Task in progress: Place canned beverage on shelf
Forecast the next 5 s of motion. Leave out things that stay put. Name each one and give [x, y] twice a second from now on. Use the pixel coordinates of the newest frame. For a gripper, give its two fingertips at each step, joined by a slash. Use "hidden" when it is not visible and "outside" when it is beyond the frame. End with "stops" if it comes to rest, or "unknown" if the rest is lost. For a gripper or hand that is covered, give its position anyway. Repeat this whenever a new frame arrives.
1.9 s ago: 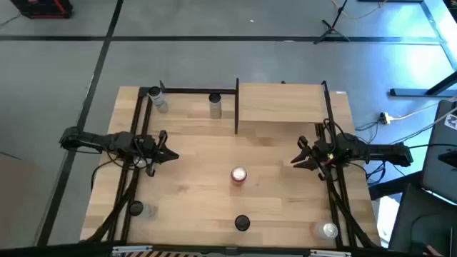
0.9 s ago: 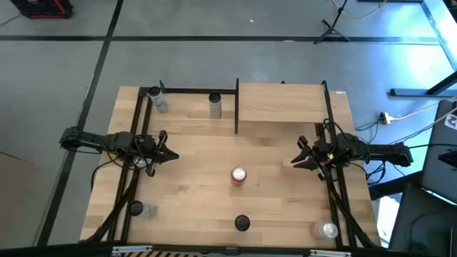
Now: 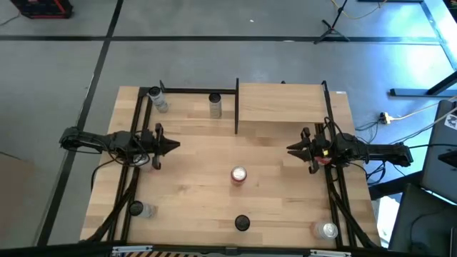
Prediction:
robot's left gripper: [181, 145]/[181, 145] [178, 137]/[178, 138] [171, 119]/[171, 119] [163, 88]/[164, 89] [189, 72]/[196, 79] [207, 60]/[214, 66] [210, 67]/[220, 73] [215, 85]/[224, 93] [216, 81]/[223, 92] [213, 89]/[219, 100] [213, 90]/[218, 101]
robot's right gripper: [287, 151]/[287, 149] [287, 142]/[287, 141] [287, 141]/[287, 140] [290, 131]/[290, 131] stops

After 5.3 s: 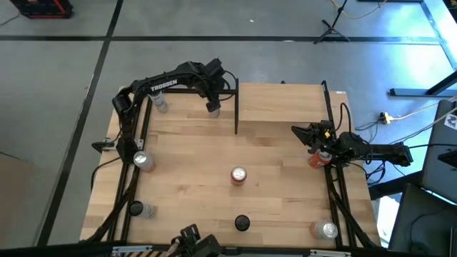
slim silver can with black top: [214, 105] [213, 104] [213, 95] [223, 88] [238, 87] [242, 89] [243, 89] [245, 91] stops
robot's left gripper: [211, 94]/[216, 105] [212, 96]/[215, 104] [209, 84]/[214, 93] [217, 81]/[222, 90] [232, 76]/[237, 85] [235, 79]/[240, 88] [236, 79]/[241, 88] [238, 80]/[242, 89] [241, 80]/[245, 89] [243, 78]/[247, 88] [250, 78]/[254, 88]
robot's right gripper: [292, 129]/[292, 128] [292, 129]/[292, 128] [291, 130]/[291, 129] [290, 133]/[290, 132] [290, 134]/[289, 133] [289, 134]/[289, 133] [293, 130]/[293, 129] [285, 114]/[286, 112] [263, 102]/[264, 100] [256, 102]/[257, 99] [256, 103]/[256, 101]

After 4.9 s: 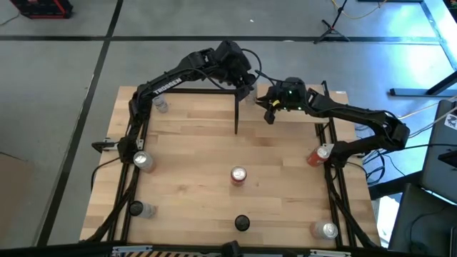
robot's left gripper: [249, 79]/[253, 88] [248, 76]/[252, 86] [245, 77]/[249, 86] [245, 77]/[250, 87] [246, 75]/[252, 87] [238, 64]/[246, 79] [201, 91]/[207, 107] [184, 121]/[191, 136] [196, 142]/[198, 159] [189, 150]/[189, 167] [187, 166]/[184, 183]
robot's right gripper: [256, 103]/[257, 101] [255, 105]/[255, 102] [257, 102]/[258, 100] [258, 103]/[258, 101] [258, 103]/[258, 101] [259, 101]/[260, 99] [276, 103]/[277, 100] [275, 129]/[275, 126] [284, 173]/[284, 171] [282, 194]/[283, 191] [274, 198]/[274, 195]

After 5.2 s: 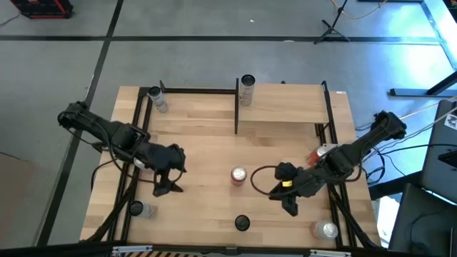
slim silver can with black top: [242, 223] [242, 223] [242, 223] [242, 223] [239, 227] [237, 224] [233, 222] [229, 219] [227, 213] [228, 211] [229, 209]
robot's left gripper: [186, 173]/[183, 191] [189, 180]/[187, 197] [194, 188]/[194, 205] [196, 185]/[196, 203] [196, 183]/[197, 201] [196, 183]/[197, 201] [196, 183]/[197, 201] [204, 192]/[206, 210] [216, 209]/[223, 223] [215, 208]/[223, 222] [216, 213]/[219, 222]
robot's right gripper: [268, 197]/[268, 194] [249, 224]/[246, 212] [244, 235]/[237, 216] [243, 230]/[237, 212] [242, 231]/[236, 213] [242, 235]/[236, 217] [238, 230]/[233, 212] [242, 231]/[239, 213] [247, 229]/[247, 211] stops

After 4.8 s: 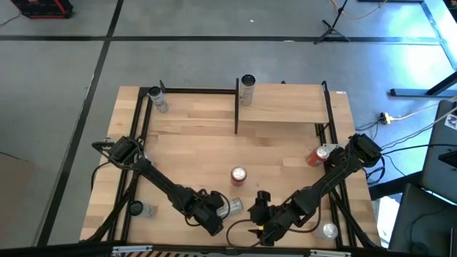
slim silver can with black top: [228, 209] [231, 209] [216, 157] [219, 138] [222, 135] [233, 123] [246, 108] [252, 101] [250, 101] [246, 103] [247, 104]
robot's left gripper: [215, 209]/[221, 221] [220, 209]/[221, 220] [216, 158]/[213, 172] [221, 140]/[218, 154] [224, 136]/[221, 149] [218, 125]/[217, 146] [205, 130]/[204, 150] stops
robot's right gripper: [248, 229]/[248, 211] [251, 226]/[249, 206] [246, 155]/[253, 133] [224, 150]/[223, 126] [219, 138]/[219, 122] [234, 126]/[235, 111] [249, 102]/[252, 90] [246, 97]/[249, 88] [243, 100]/[245, 91] [240, 100]/[243, 91] [241, 102]/[245, 89]

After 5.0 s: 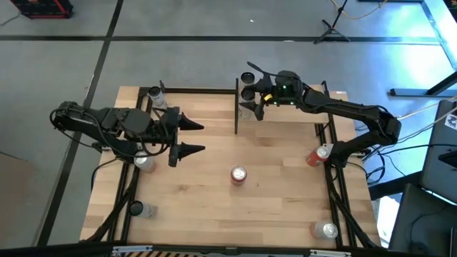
slim silver can with black top: [159, 99] [159, 99] hidden [159, 99] [159, 99] [159, 99] [159, 99] [160, 100] [162, 100] [179, 103] [215, 131]
robot's left gripper: [205, 128]/[205, 147] [204, 127]/[205, 146] [192, 98]/[203, 109] [166, 90]/[181, 92] [147, 82]/[163, 87] [144, 86]/[160, 91] [146, 87]/[161, 92] [150, 95]/[165, 99] [159, 96]/[168, 100] [172, 96]/[180, 102] [205, 122]/[212, 129]
robot's right gripper: [241, 102]/[245, 89] [257, 91]/[261, 77] [281, 115]/[279, 103] [275, 119]/[275, 105] [265, 118]/[267, 104] [263, 118]/[266, 105] [263, 118]/[266, 105] [264, 119]/[267, 106] [264, 119]/[267, 106] [263, 129]/[265, 116] [256, 136]/[256, 121]

